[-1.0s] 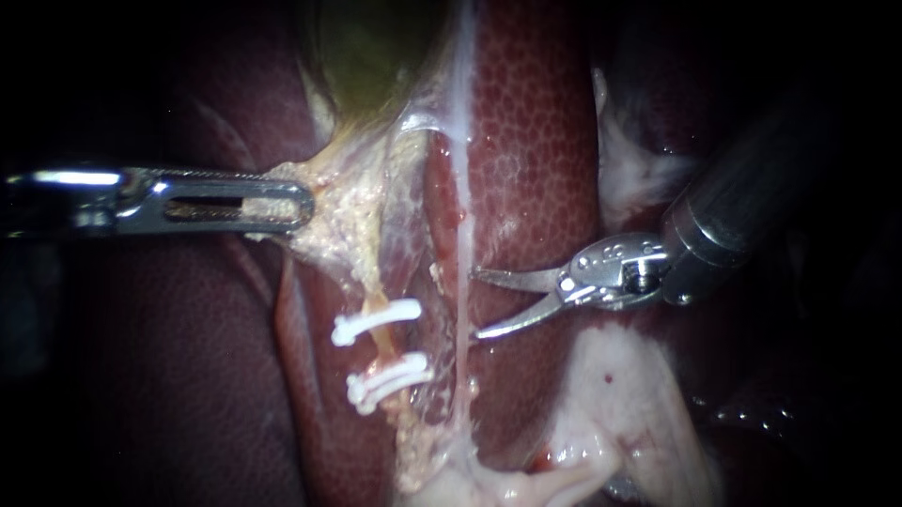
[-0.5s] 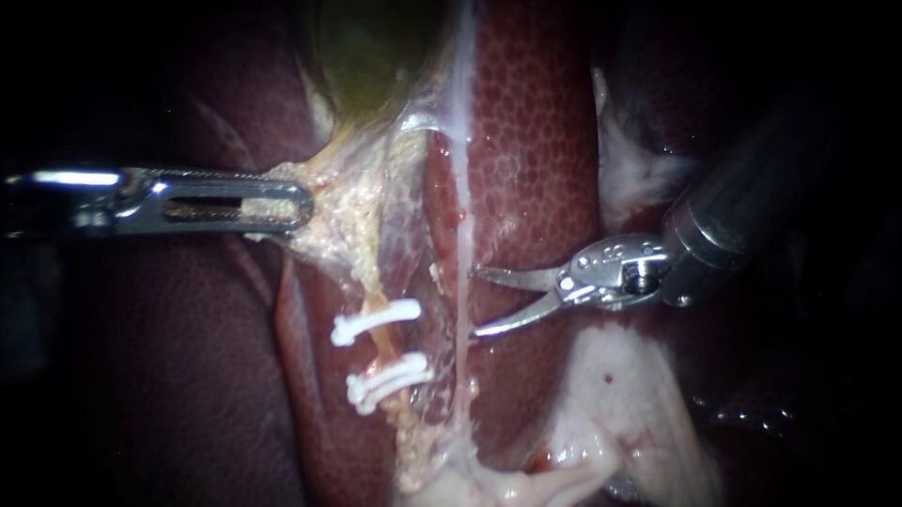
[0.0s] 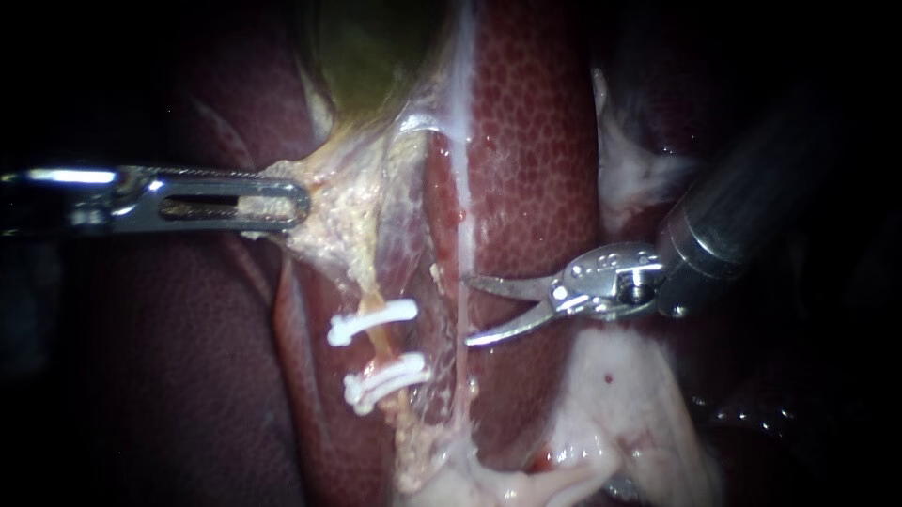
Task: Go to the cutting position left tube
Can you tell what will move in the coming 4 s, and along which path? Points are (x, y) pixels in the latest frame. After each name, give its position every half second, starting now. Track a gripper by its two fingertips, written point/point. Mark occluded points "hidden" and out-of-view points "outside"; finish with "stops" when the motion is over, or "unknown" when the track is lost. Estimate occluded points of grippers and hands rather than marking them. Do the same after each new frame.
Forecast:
tissue tube with white clips: (378, 338) (375, 339) (372, 339) (369, 340) (367, 342) (360, 345) (354, 346) stops
right gripper: (462, 279)/(467, 342) (435, 294)/(437, 357) (407, 308)/(407, 373) (386, 321)/(382, 384) (368, 333)/(361, 393) (339, 338)/(333, 399) (307, 341)/(304, 401) (300, 338)/(297, 395) (295, 337)/(292, 393)

